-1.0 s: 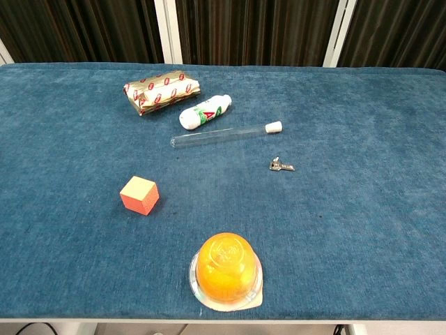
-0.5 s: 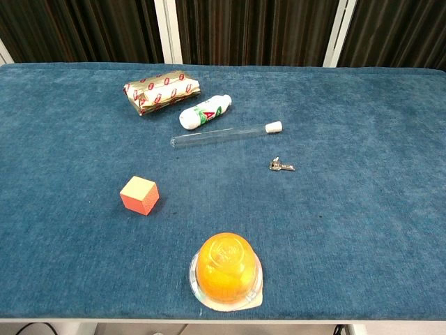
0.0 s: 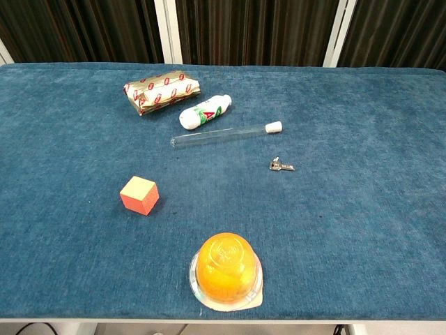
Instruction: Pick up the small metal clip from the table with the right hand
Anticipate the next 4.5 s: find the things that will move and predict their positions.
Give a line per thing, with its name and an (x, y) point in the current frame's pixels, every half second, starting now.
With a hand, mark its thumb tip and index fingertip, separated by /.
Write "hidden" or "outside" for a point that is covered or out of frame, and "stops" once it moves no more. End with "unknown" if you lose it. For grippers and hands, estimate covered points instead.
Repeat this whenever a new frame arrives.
small metal clip: (280, 165) (280, 165) (280, 165) (280, 165) (280, 165) (280, 165) (280, 165) (280, 163) (277, 154) (274, 145)
right robot hand: outside (440, 145)/(395, 94) (356, 142)/(331, 116) (307, 144)/(294, 132) (293, 152)/(284, 144) (283, 158)/(279, 151) (277, 161)/(273, 155) (275, 160)/(277, 155) (274, 151)/(279, 147) (272, 143)/(277, 138)

